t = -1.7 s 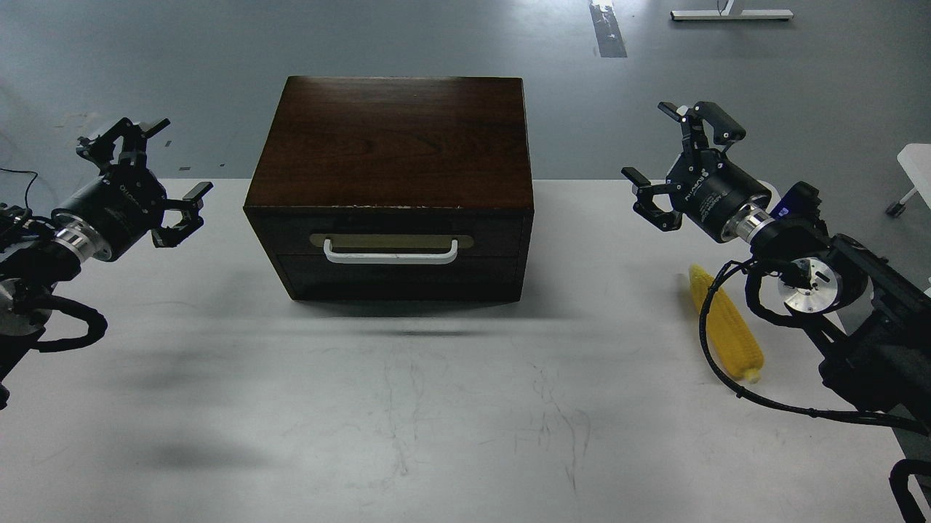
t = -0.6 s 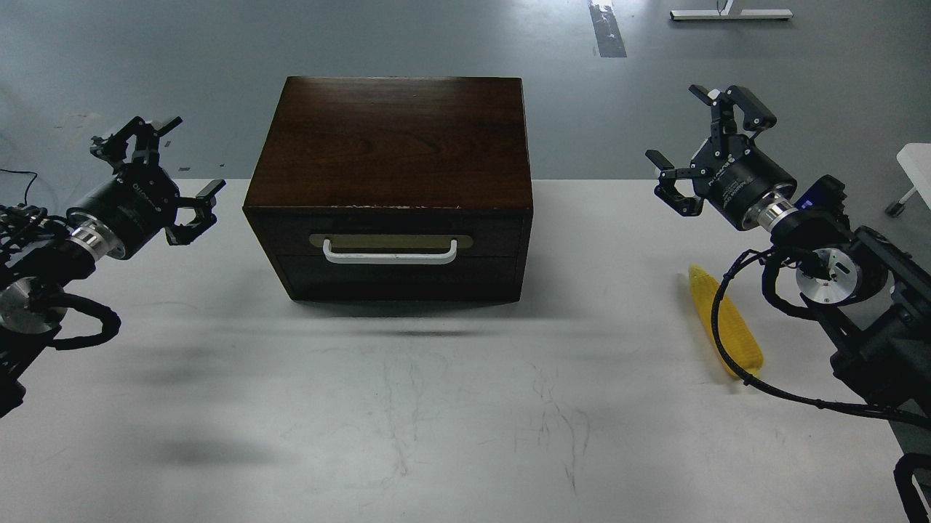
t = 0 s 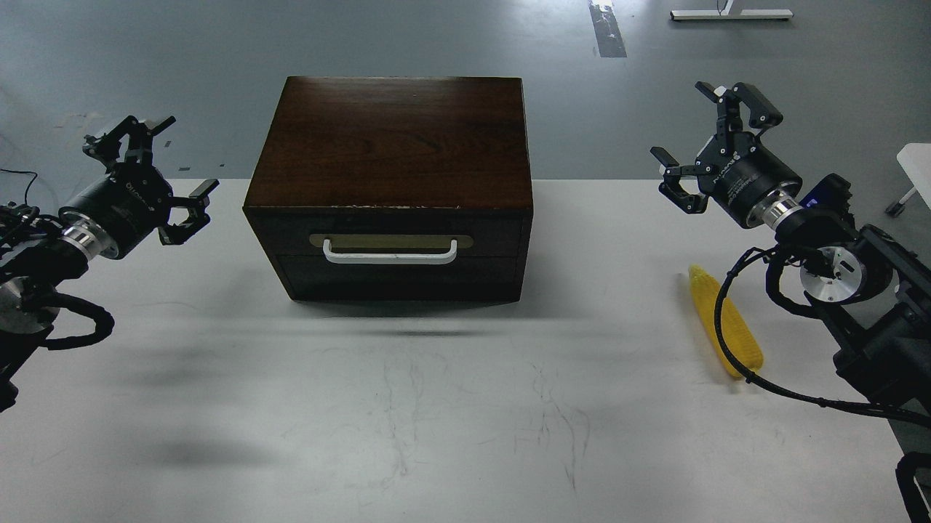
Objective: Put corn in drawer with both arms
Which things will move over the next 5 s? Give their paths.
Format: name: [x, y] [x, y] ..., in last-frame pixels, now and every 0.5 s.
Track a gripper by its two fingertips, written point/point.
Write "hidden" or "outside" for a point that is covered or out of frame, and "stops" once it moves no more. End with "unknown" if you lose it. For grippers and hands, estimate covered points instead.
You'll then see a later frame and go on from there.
robot's left gripper: [161, 115]/[206, 172] [138, 98]/[188, 156] [88, 32]/[115, 91] outside [341, 136]/[295, 65] [387, 255]/[363, 174] [395, 273]/[380, 216] [411, 268]/[396, 213] [423, 276]/[413, 219] [422, 283]/[413, 229] [412, 288]/[403, 235]
robot's right gripper: [701, 87]/[658, 146] [704, 90]/[661, 149] [705, 93]/[662, 151] [709, 94]/[665, 151] [714, 97]/[671, 155] [717, 106]/[674, 162] [717, 110]/[674, 166] [720, 115]/[677, 170] [723, 114]/[680, 169] [728, 118]/[685, 172] [731, 121]/[688, 175]

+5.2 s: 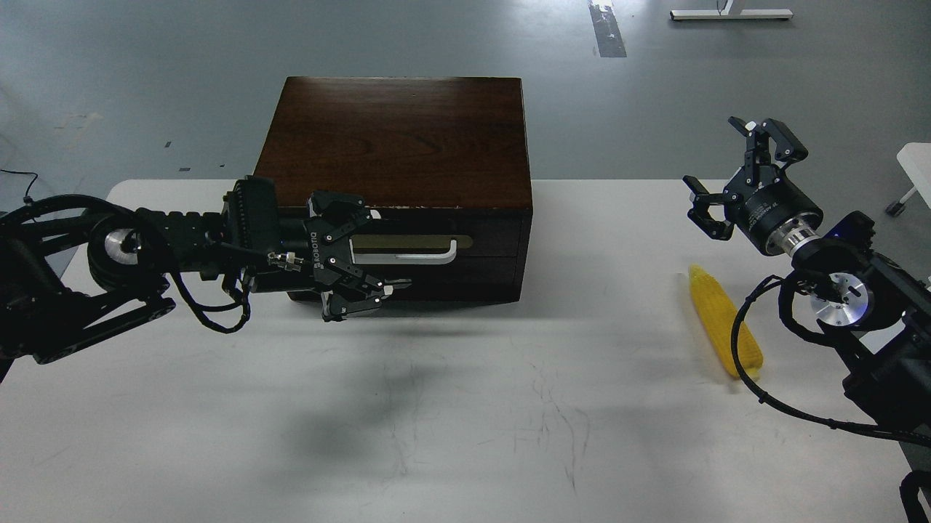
wooden drawer with white handle: [391, 221] [391, 221] [391, 221] [391, 221] [391, 224] [391, 227] [390, 231] [389, 236] [388, 243] stops
robot's left gripper: [411, 287]/[401, 234] [413, 299]/[405, 246] [412, 310]/[404, 258] [413, 314]/[405, 261] [415, 318]/[408, 263] [417, 329]/[411, 272] [408, 336]/[403, 278] [408, 344]/[403, 286] [396, 358]/[391, 298] [385, 371]/[380, 311] [396, 373]/[392, 313]

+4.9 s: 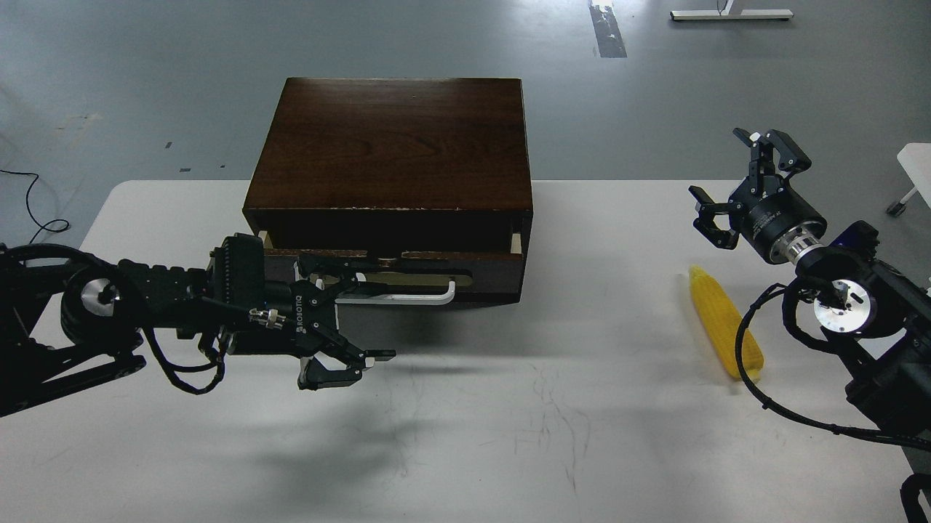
wooden drawer with white handle: [390, 248] [391, 248] [391, 250] [391, 253] [390, 258] [391, 261] [391, 264] [391, 271] [392, 278] [394, 283] [392, 286]
robot's left gripper: [393, 372]/[389, 312] [401, 366]/[398, 306] [401, 367]/[398, 306] [398, 378]/[395, 315] [387, 385]/[384, 323] [391, 392]/[388, 329] [393, 396]/[391, 332] [385, 409]/[383, 345] [390, 424]/[389, 358] [395, 433]/[395, 366] [395, 442]/[395, 374]

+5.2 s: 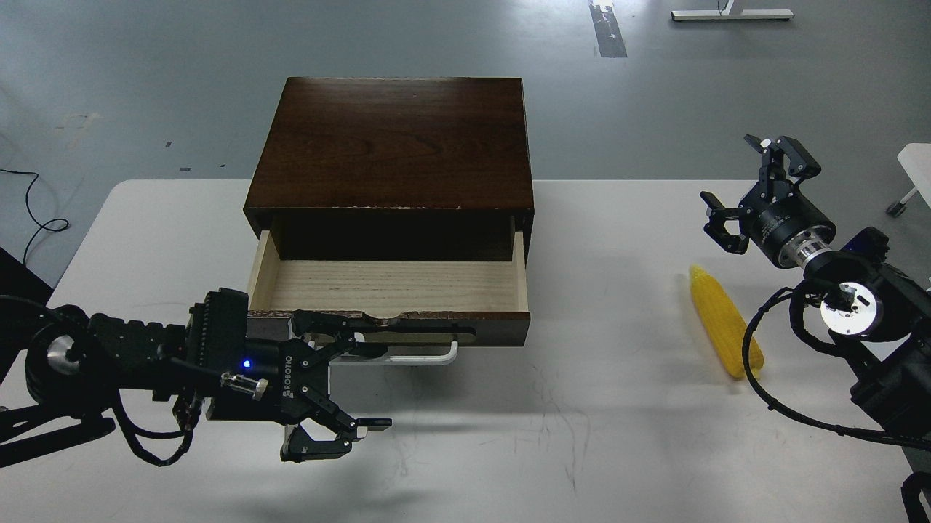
yellow corn cob: [726, 324] [726, 324] [726, 324] [726, 324] [726, 324] [726, 324] [726, 324] [726, 324] [726, 324] [720, 325] [706, 295]
robot's left gripper: [390, 439]/[390, 371] [390, 440]/[390, 365] [388, 421]/[388, 346] [376, 400]/[374, 317] [338, 290]/[326, 197] outside/[194, 19] [129, 27]/[154, 92] [120, 97]/[143, 158] [122, 97]/[145, 157] [126, 109]/[148, 168] [132, 115]/[152, 173]
robot's right gripper: [749, 140]/[707, 191] [749, 140]/[706, 192] [747, 143]/[705, 194] [746, 145]/[704, 196] [743, 145]/[702, 196] [733, 133]/[695, 187] [766, 106]/[734, 166] [723, 220]/[766, 224] [705, 286]/[750, 273] [678, 318]/[706, 309] [674, 314]/[683, 311]

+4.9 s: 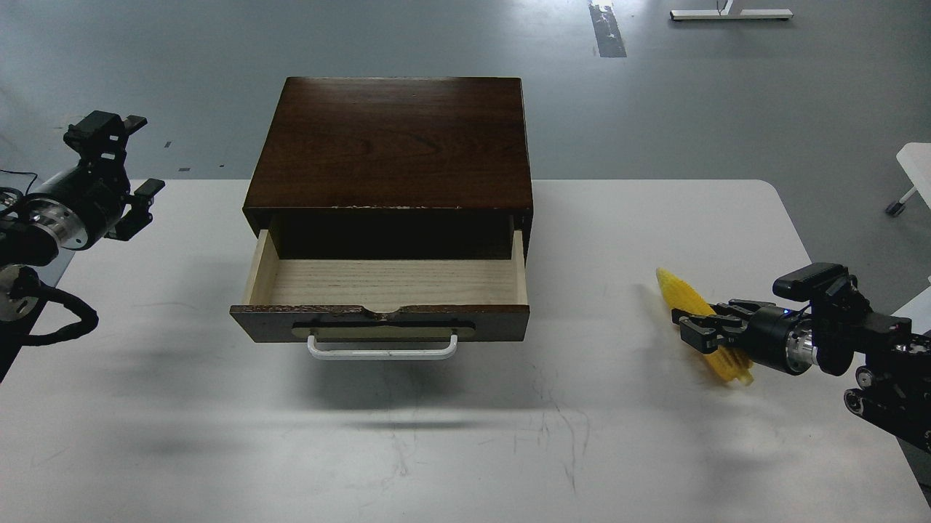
yellow corn cob: [706, 328] [708, 185] [636, 87] [518, 157] [415, 221] [392, 238] [387, 260] [388, 250] [391, 258] stops
robot's left gripper: [130, 114]/[151, 172] [133, 117]/[153, 175] [132, 112]/[151, 170] [127, 109]/[148, 167] [120, 106]/[141, 164] [111, 104]/[134, 163] [109, 100]/[132, 159] [109, 100]/[132, 159] [125, 101]/[149, 159] [136, 101]/[161, 159] [138, 94]/[165, 153]
robot's right gripper: [678, 316]/[687, 312] [664, 212]/[672, 206] [535, 62]/[540, 48] [400, 180]/[400, 163] [404, 241]/[403, 223] [396, 281]/[394, 208] [383, 280]/[383, 204] [380, 20]/[423, 28] outside/[598, 28] [687, 43]/[650, 108] [686, 82]/[652, 142]

